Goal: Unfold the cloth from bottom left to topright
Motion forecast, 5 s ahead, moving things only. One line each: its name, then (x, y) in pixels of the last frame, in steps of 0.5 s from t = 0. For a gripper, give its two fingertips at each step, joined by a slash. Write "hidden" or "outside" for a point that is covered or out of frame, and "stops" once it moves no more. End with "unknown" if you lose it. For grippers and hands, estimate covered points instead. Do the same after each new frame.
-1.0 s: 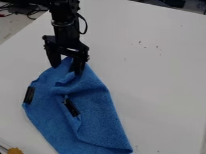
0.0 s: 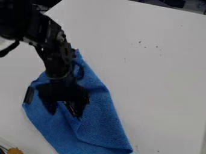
blue cloth: (77, 110) (76, 109) (74, 109) (73, 109) (73, 109) (74, 109) (75, 105) (80, 105) stops
black robot gripper: (53, 114)/(78, 117) (57, 115)/(78, 117) (62, 113)/(71, 114) (55, 114)/(75, 115) (54, 113)/(75, 115) (60, 111)/(70, 112) (65, 96)/(71, 97) (74, 90)/(81, 91) (69, 95)/(81, 96) (58, 95)/(80, 98) (59, 90)/(86, 93)

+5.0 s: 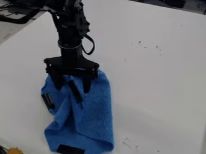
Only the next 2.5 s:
blue cloth: (80, 105) (80, 105) (80, 103) (83, 100) (88, 99) (94, 97)
black robot gripper: (59, 90)/(86, 93) (68, 90)/(79, 91) (84, 80)/(90, 81) (112, 68)/(118, 69) (131, 70)/(137, 71) (146, 69)/(151, 70)

